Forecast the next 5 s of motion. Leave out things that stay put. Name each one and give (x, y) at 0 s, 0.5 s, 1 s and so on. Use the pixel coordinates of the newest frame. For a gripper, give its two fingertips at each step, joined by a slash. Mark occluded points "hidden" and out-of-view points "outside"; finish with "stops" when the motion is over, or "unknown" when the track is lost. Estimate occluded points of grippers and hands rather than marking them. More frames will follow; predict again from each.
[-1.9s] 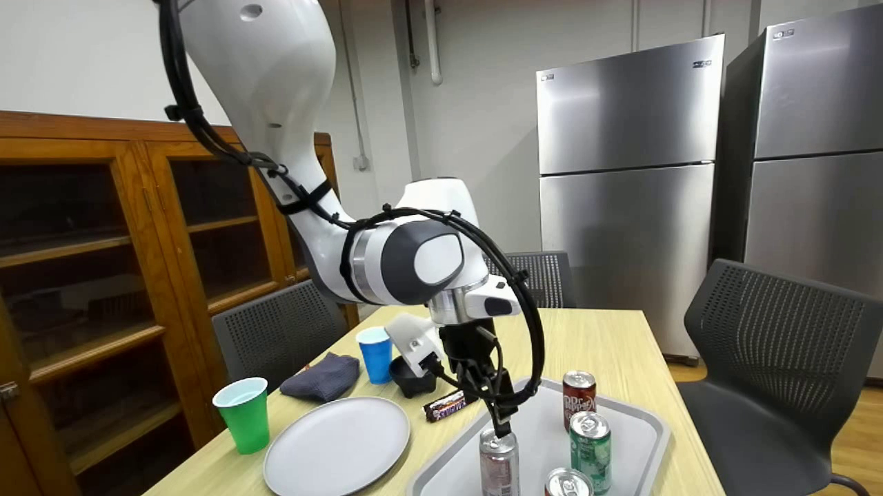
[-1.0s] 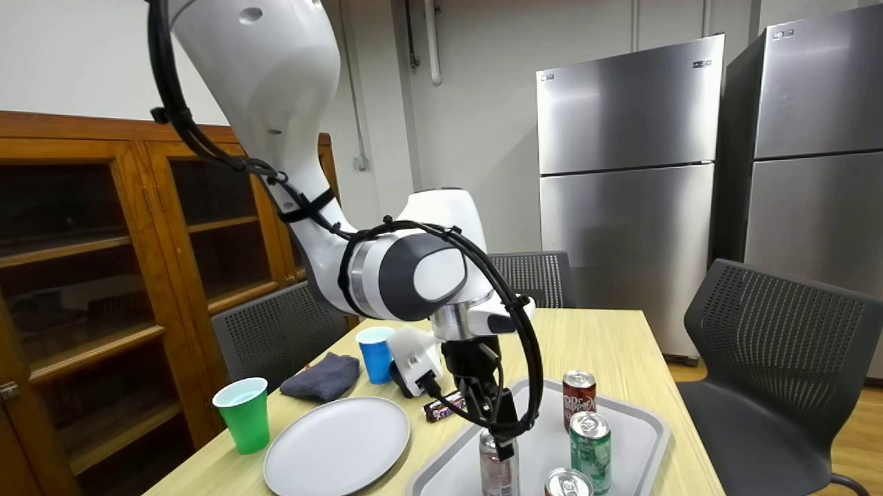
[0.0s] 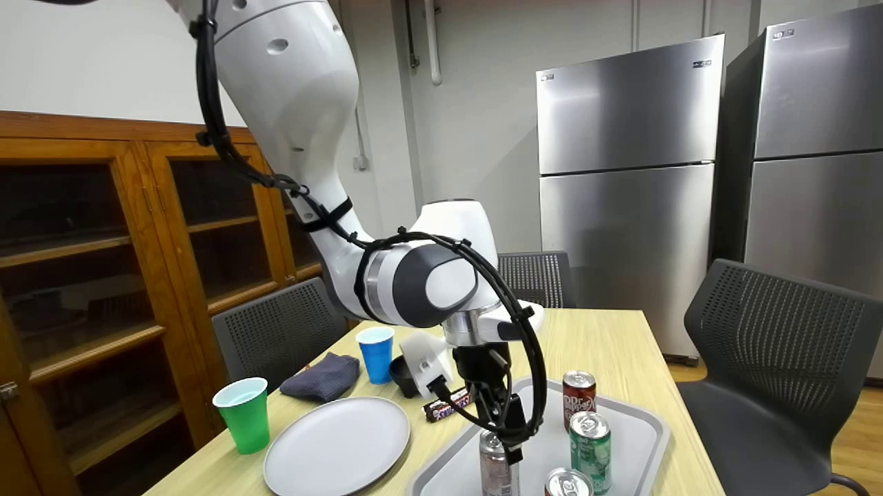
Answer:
silver soda can: (499, 468) (499, 468) (499, 468) (496, 466) (471, 445) (434, 421) (395, 407) (358, 399) (334, 396) (322, 398) (323, 398)
gripper: (516, 459)/(486, 425) (519, 467)/(490, 432) (519, 469)/(499, 446) (517, 466)/(497, 443) (492, 441)/(474, 422) (448, 416)/(433, 399) (409, 399)/(394, 386) (371, 392)/(356, 380) (347, 387)/(332, 377) (336, 388)/(320, 379) (337, 389)/(321, 380)

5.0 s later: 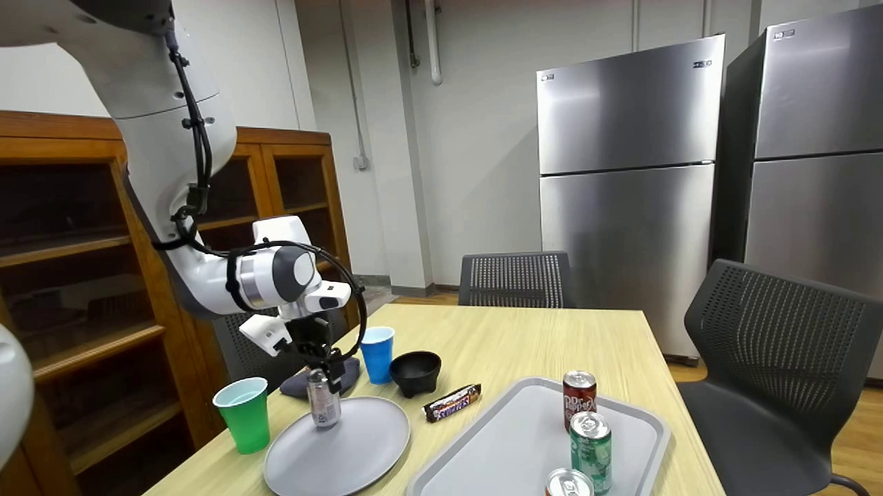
gripper: (337, 389)/(321, 380) (340, 389)/(323, 380) (347, 374)/(324, 362) (370, 357)/(347, 343) (400, 349)/(375, 334) (438, 349)/(410, 332) (478, 353)/(445, 334) (487, 355)/(453, 336) (489, 357)/(455, 338) (506, 359)/(471, 339) (527, 357)/(490, 339)

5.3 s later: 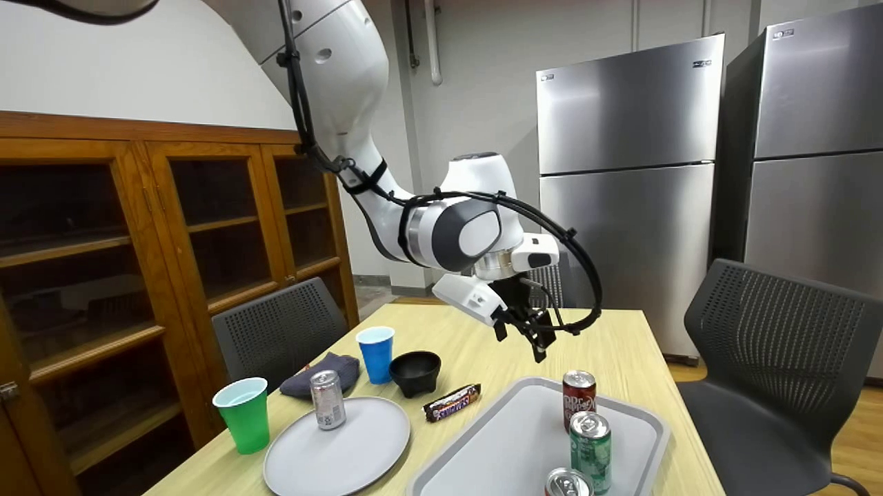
red Dr Pepper can: (579, 404) (579, 404) (579, 404) (579, 404) (579, 403) (578, 402) (572, 391) (546, 371) (501, 366) (455, 373) (410, 379)
gripper: (541, 358)/(503, 341) (566, 365)/(528, 347) (586, 374)/(546, 356) (596, 384)/(555, 367) (599, 394)/(559, 376) (597, 395)/(569, 383) (593, 384)/(566, 372) (564, 362)/(539, 353) (518, 355)/(493, 349) (467, 361)/(441, 356) (426, 367)/(400, 363)

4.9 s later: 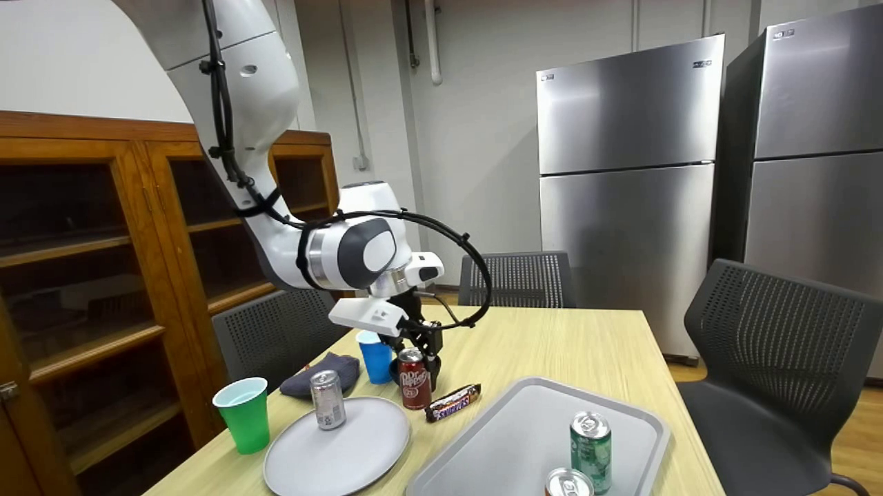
red Dr Pepper can: (414, 379) (385, 380) (370, 383) (367, 390) (369, 396) stops
gripper: (430, 367)/(405, 362) (401, 368)/(376, 365) (386, 370)/(360, 367) (383, 376)/(357, 374) (384, 381)/(358, 380) (386, 382)/(359, 382) (395, 364)/(357, 364) (425, 337)/(388, 335) (470, 327)/(432, 323) (514, 326)/(473, 320) (563, 335)/(518, 327)

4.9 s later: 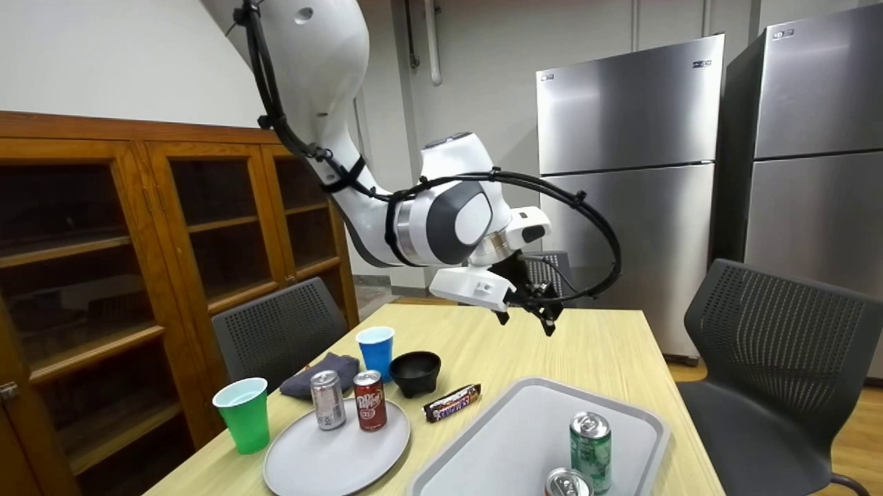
green soda can: (590, 453) (590, 453) (590, 453) (590, 453) (590, 453) (587, 449) (582, 443) (558, 423) (515, 401) (468, 396) (427, 399)
gripper: (549, 331)/(506, 323) (593, 359)/(544, 347) (608, 396)/(558, 379) (611, 423)/(563, 401) (617, 438)/(569, 414) (615, 445)/(576, 426) (610, 439)/(578, 423) (580, 412)/(550, 401) (535, 391)/(508, 382) (486, 385)/(460, 377) (445, 388)/(420, 382)

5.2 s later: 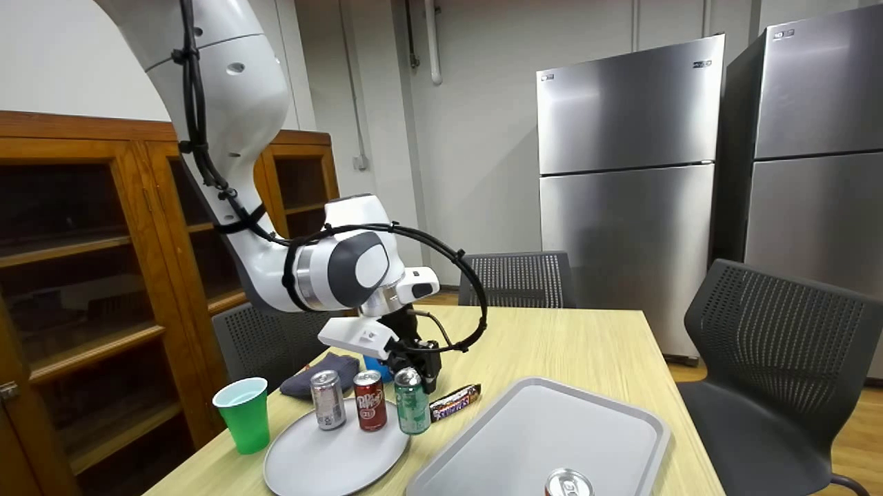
green soda can: (411, 401) (375, 401) (348, 405) (333, 409) (325, 414) (322, 426) stops
gripper: (431, 388)/(405, 383) (395, 388)/(368, 384) (366, 390)/(338, 389) (351, 391)/(322, 392) (343, 394)/(313, 397) (340, 405)/(309, 409) (341, 407)/(307, 412) (356, 379)/(311, 383) (401, 346)/(358, 346) (467, 333)/(423, 330) (526, 346)/(478, 339)

